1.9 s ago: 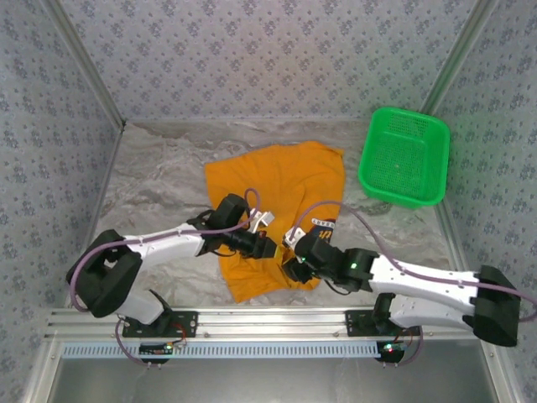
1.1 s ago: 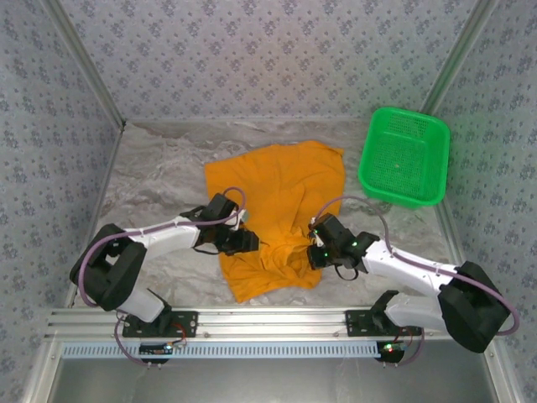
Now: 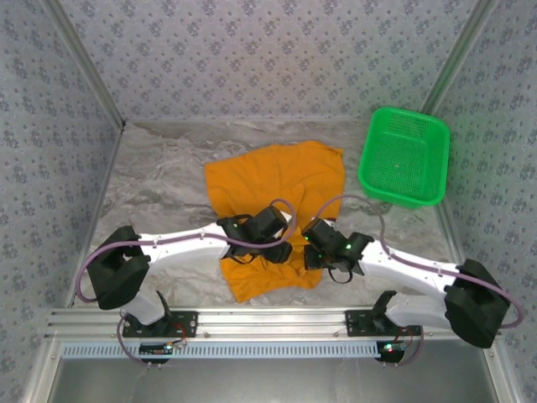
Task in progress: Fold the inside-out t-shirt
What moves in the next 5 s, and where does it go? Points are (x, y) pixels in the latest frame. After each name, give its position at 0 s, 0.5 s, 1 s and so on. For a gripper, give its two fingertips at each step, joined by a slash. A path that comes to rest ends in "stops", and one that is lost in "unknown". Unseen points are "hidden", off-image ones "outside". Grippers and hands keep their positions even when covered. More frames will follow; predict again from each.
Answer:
robot's left gripper: (273, 245)/(286, 252) (286, 254)/(291, 270) (296, 247)/(298, 264) (299, 252)/(299, 257) (291, 257)/(291, 258) (288, 245)/(289, 246) (287, 246)/(288, 246) (272, 238)/(275, 238) (243, 237)/(252, 240) (269, 251)/(280, 258) (281, 247)/(295, 257)
robot's right gripper: (311, 256)/(311, 256) (314, 261)/(315, 261) (311, 260)/(312, 260) (314, 258)/(314, 258) (313, 264)/(320, 262) (295, 268)/(305, 255) (289, 263)/(301, 232) (287, 259)/(285, 248) (274, 231)/(279, 203) (293, 205)/(319, 183) (314, 214)/(342, 210)

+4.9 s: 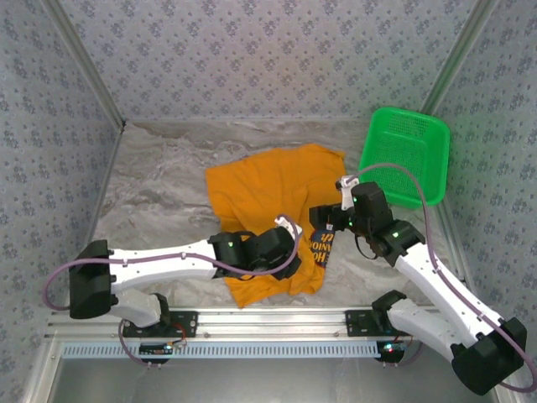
robot's left gripper: (280, 250)/(295, 260) (271, 239)/(271, 239) (233, 228)/(234, 228) (222, 221)/(222, 221) (220, 219)/(220, 219) (226, 186)/(226, 186) (200, 203)/(203, 201) (202, 221)/(209, 213) (204, 219)/(211, 210) stops
robot's right gripper: (313, 210)/(341, 205) (319, 229)/(340, 228) (312, 280)/(327, 284) (310, 277)/(324, 281) (306, 282)/(309, 283) (325, 236)/(326, 236) (313, 257)/(323, 258) (281, 245)/(296, 243) (220, 238)/(236, 229) (235, 238)/(236, 238) (213, 264)/(224, 264)

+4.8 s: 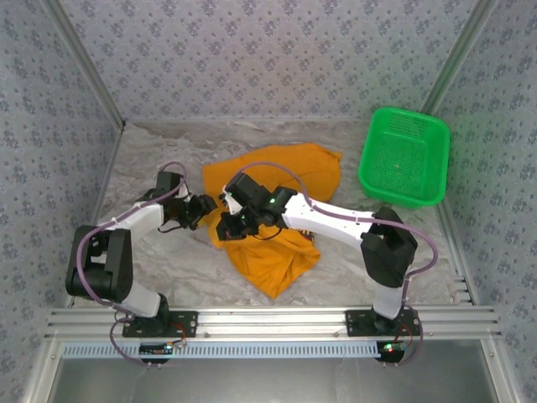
robot's left gripper: (207, 219)/(216, 209) (201, 235)/(210, 226) (202, 231)/(211, 223) (183, 233)/(194, 223) (193, 234)/(202, 224) (202, 218)/(216, 221) (203, 209)/(218, 210) (213, 205)/(224, 208) (232, 205)/(236, 217) (235, 217)/(236, 224) (236, 221)/(236, 221)
robot's right gripper: (219, 239)/(220, 239) (229, 253)/(244, 254) (235, 219)/(249, 214) (214, 224)/(223, 214) (222, 226)/(222, 225) (216, 215)/(216, 215) (219, 211)/(219, 211) (226, 209)/(226, 208) (223, 208)/(223, 207) (226, 211)/(226, 211) (227, 205)/(227, 204)

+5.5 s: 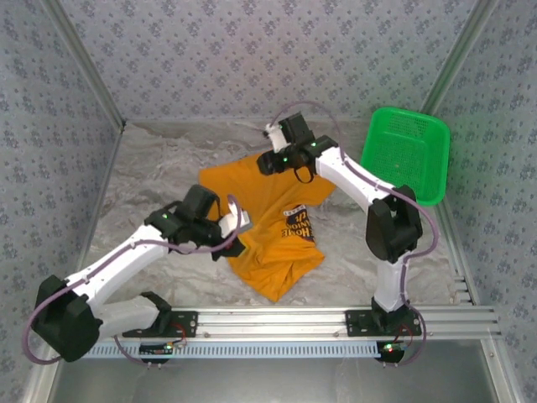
orange t-shirt: (268, 215) (268, 217) (268, 217) (267, 208) (266, 199) (264, 204) (263, 212) stops
robot's left gripper: (248, 248)/(248, 249) (267, 259)/(267, 259) (267, 259)/(267, 259) (237, 227)/(237, 227) (210, 194)/(210, 194) (222, 269)/(222, 269) (224, 272)/(223, 272) (219, 272)/(219, 273) (208, 269)/(208, 269) (207, 268)/(207, 269) (198, 267)/(198, 267)
robot's right gripper: (260, 167)/(272, 162) (269, 174)/(281, 172) (268, 176)/(269, 176) (276, 145)/(277, 145) (319, 118)/(321, 119) (320, 206)/(335, 212) (323, 168)/(336, 175) (321, 183)/(323, 183) (325, 181)/(334, 182) (332, 196)/(335, 196) (335, 188)/(335, 188)

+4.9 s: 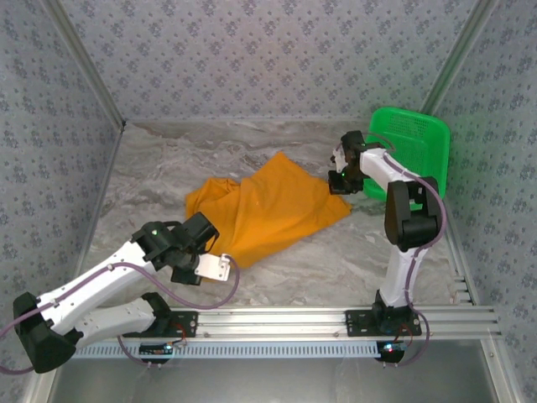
orange t-shirt: (261, 212) (268, 196) (286, 169) (275, 147) (263, 125) (252, 102) (257, 163) (260, 199) (261, 200) stops
robot's left gripper: (201, 270)/(201, 270) (184, 207)/(184, 207) (181, 162)/(181, 163) (184, 156)/(184, 157) (177, 116)/(177, 117) (164, 70)/(164, 71) (212, 229)/(208, 239) (206, 198)/(224, 225) (185, 210)/(211, 201) (174, 256)/(199, 238) (178, 298)/(198, 277)
robot's right gripper: (333, 193)/(334, 193) (344, 145)/(344, 145) (391, 112)/(391, 112) (413, 103)/(414, 103) (356, 84)/(356, 84) (362, 47)/(363, 47) (342, 212)/(345, 212) (332, 203)/(340, 204) (314, 236)/(319, 237) (333, 241)/(352, 249) (350, 255)/(362, 269)

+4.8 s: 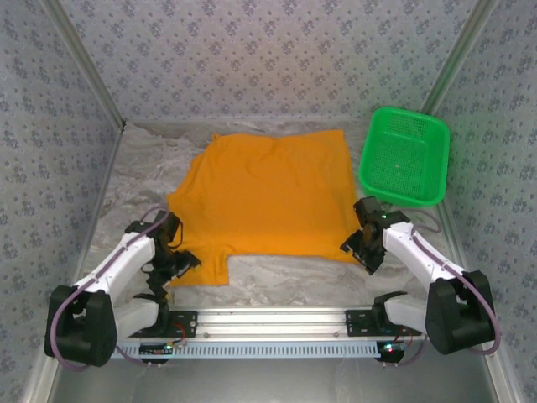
orange t-shirt: (263, 202) (263, 207) (266, 210) (270, 214) (272, 215) (272, 214) (271, 215) (270, 218) stops
robot's left gripper: (172, 294)/(194, 273) (190, 289)/(197, 279) (179, 287)/(179, 287) (166, 274)/(166, 274) (182, 217)/(197, 204) (175, 245)/(190, 236) (173, 270)/(181, 264) (165, 271)/(174, 263) (167, 273)/(170, 270) (164, 276)/(167, 273) (164, 276)/(167, 273)
robot's right gripper: (347, 254)/(362, 267) (353, 251)/(361, 263) (364, 267)/(364, 267) (373, 257)/(373, 258) (364, 226)/(370, 239) (338, 229)/(350, 237) (344, 249)/(348, 252) (239, 221)/(251, 212) (196, 241)/(204, 230) (214, 222)/(221, 215) (187, 249)/(193, 237)

